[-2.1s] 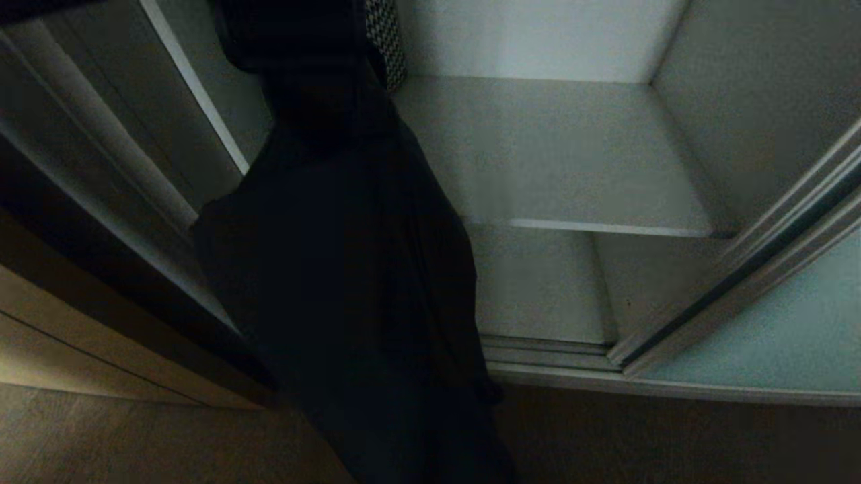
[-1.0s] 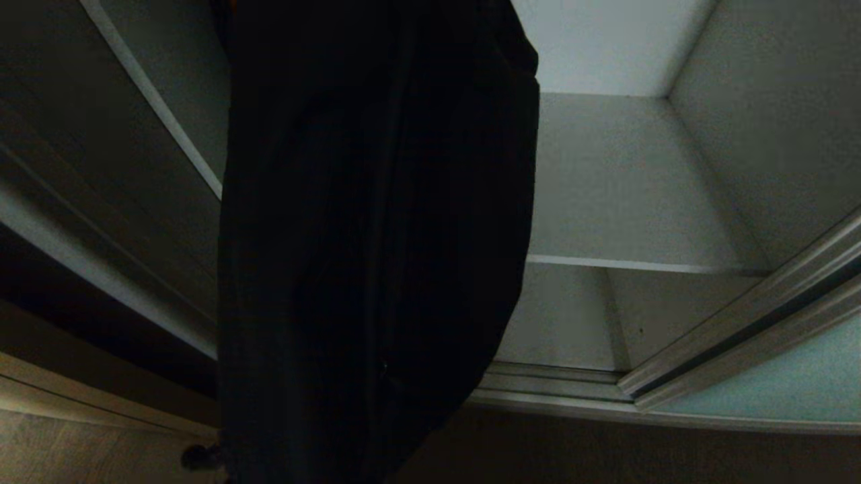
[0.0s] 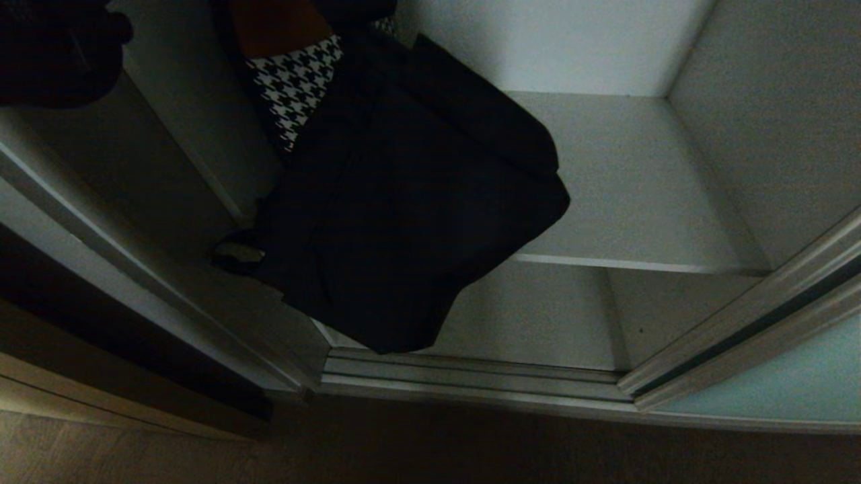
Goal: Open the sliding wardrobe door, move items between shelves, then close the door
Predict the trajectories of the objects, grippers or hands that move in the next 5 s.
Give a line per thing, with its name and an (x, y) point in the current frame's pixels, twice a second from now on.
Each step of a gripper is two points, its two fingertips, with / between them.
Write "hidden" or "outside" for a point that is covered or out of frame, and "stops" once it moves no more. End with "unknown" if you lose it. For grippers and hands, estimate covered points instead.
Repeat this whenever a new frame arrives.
black sling bag: (404, 191) (401, 171) (385, 145) (351, 174) (364, 165) (391, 194) (404, 185) (426, 187) (430, 186) (432, 202) (436, 210)

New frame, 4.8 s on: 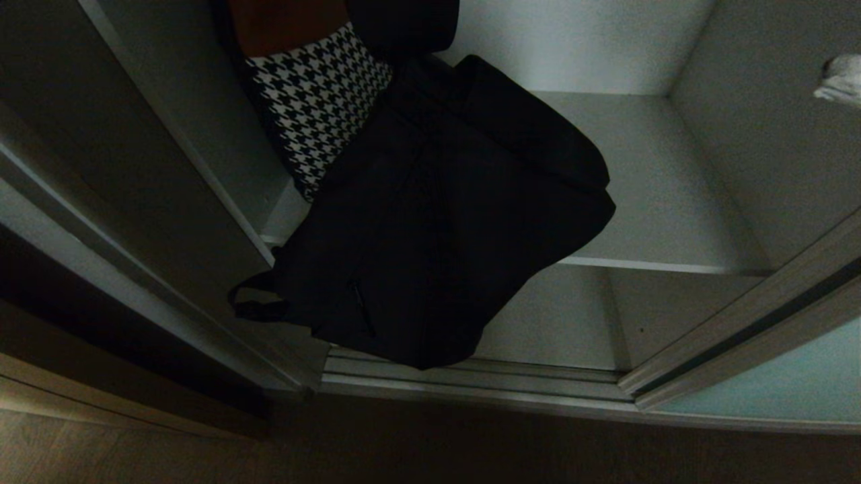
black sling bag: (433, 215) (441, 203) (449, 191) (460, 191) (457, 191) (477, 193) (476, 200) (471, 209) (467, 218) (484, 246) (527, 276)
right gripper: (815, 93)/(823, 67) (696, 163)/(701, 157) (577, 233)/(579, 246) (630, 197)/(632, 208) (662, 148)/(663, 160) (650, 181)/(652, 192) (639, 170)/(641, 181) (638, 162)/(640, 173) (641, 160)/(642, 172) (636, 178)/(638, 190) (628, 199)/(630, 205)

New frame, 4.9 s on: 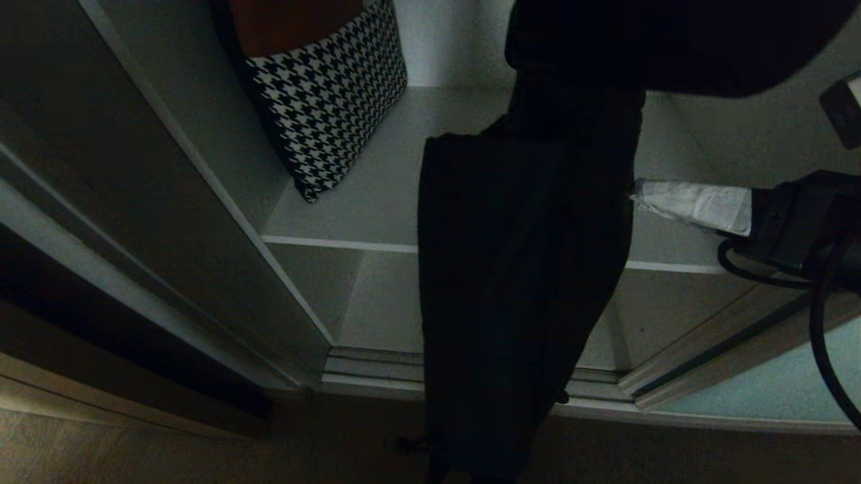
black sling bag: (525, 269) (532, 297) (527, 297) (524, 287) (523, 277) (535, 291) (541, 301) (515, 286) (500, 282) (525, 309) (543, 319)
right gripper: (632, 190)/(634, 200) (616, 226)/(621, 217) (574, 240)/(581, 227) (562, 227)/(571, 211) (547, 205)/(556, 192) (542, 193)/(550, 181) (549, 180)/(555, 172) (628, 172)/(631, 175) (688, 158)/(688, 169) (679, 166)/(683, 167) (654, 189)/(665, 177)

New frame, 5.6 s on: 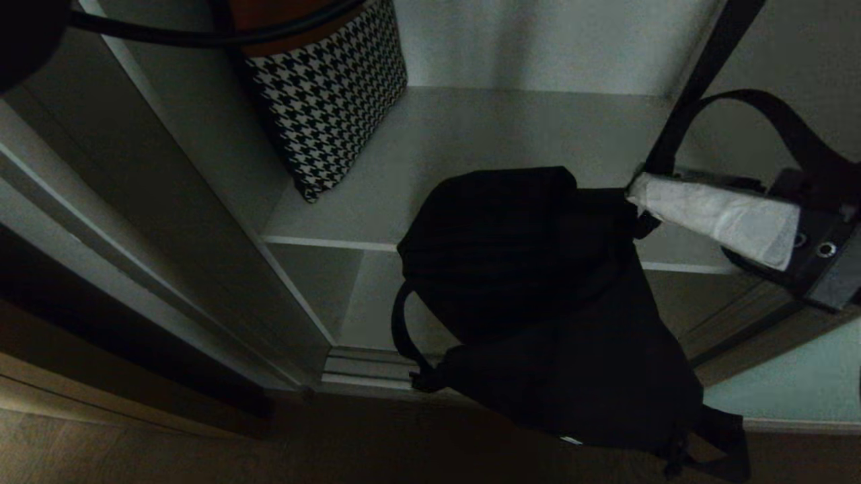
black sling bag: (554, 309) (554, 301) (527, 288) (528, 284) (531, 279) (539, 278) (555, 258) (571, 238) (598, 197) (619, 160) (650, 119)
right gripper: (628, 191)/(646, 172) (584, 207)/(605, 187) (573, 211)/(592, 199) (569, 201)/(575, 204) (580, 193)/(587, 190) (591, 197)/(597, 191) (618, 178)/(625, 173) (646, 159)/(652, 154) (708, 73)/(714, 67) (728, 7)/(734, 6) outside

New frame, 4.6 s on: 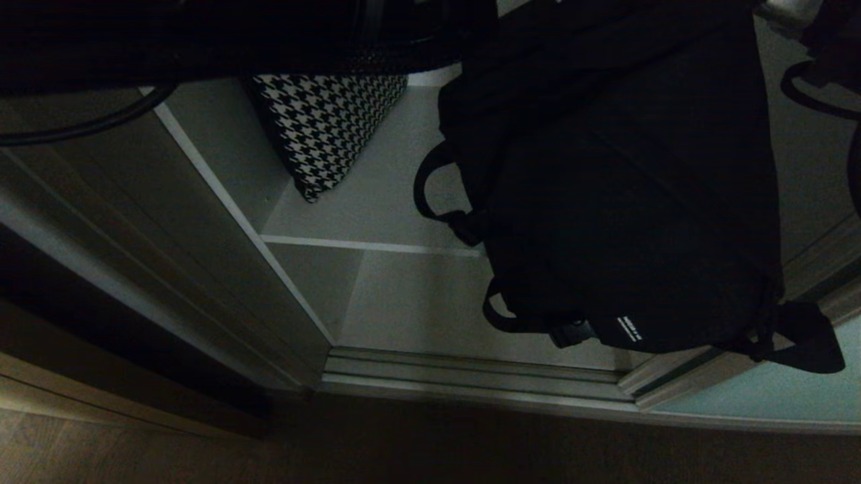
black sling bag: (622, 155) (657, 111) (634, 135) (608, 160) (589, 163) (576, 163) (565, 169) (567, 151) (558, 161) (559, 157) (564, 149)
left gripper: outside (550, 83)/(538, 73) (561, 138)/(550, 130) (574, 188)/(564, 181) (589, 213)/(579, 206) (591, 268)/(582, 261) (597, 294)/(588, 287) (586, 276)/(578, 269) (577, 222)/(567, 217) (563, 205)/(554, 200) (554, 217)/(545, 212)
right gripper: (727, 0)/(733, 0) outside outside (615, 32)/(621, 24) (590, 39)/(595, 31) (581, 33)/(586, 25) (568, 51)/(574, 44) (571, 8)/(576, 2) (559, 29)/(564, 21) (558, 24)/(563, 16) (571, 14)/(576, 7)

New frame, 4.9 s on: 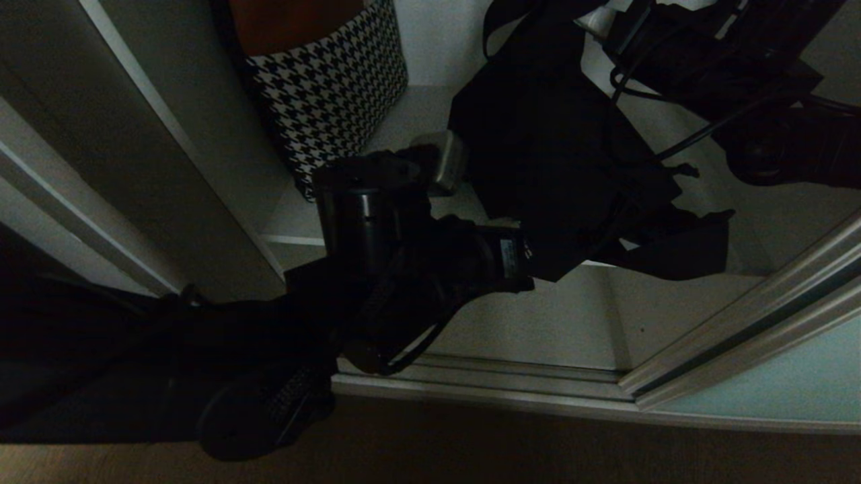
black sling bag: (562, 151) (573, 138) (581, 135) (587, 137) (587, 137) (576, 140) (531, 159) (487, 182) stops
left gripper: (557, 222)/(548, 216) (536, 194)/(525, 189) (519, 200)/(509, 196) (520, 196)/(511, 191) (524, 202)/(515, 197) (527, 210)/(517, 204) (532, 213)/(522, 208) (537, 206)/(526, 201) (524, 223)/(513, 218) (509, 240)/(499, 235) (484, 251)/(475, 246)
right gripper: (566, 16)/(572, 8) (595, 4)/(600, 0) (606, 2)/(611, 0) (608, 0)/(613, 0) outside outside (622, 0)/(630, 0) outside outside (678, 40)/(685, 30) (751, 61)/(762, 50)

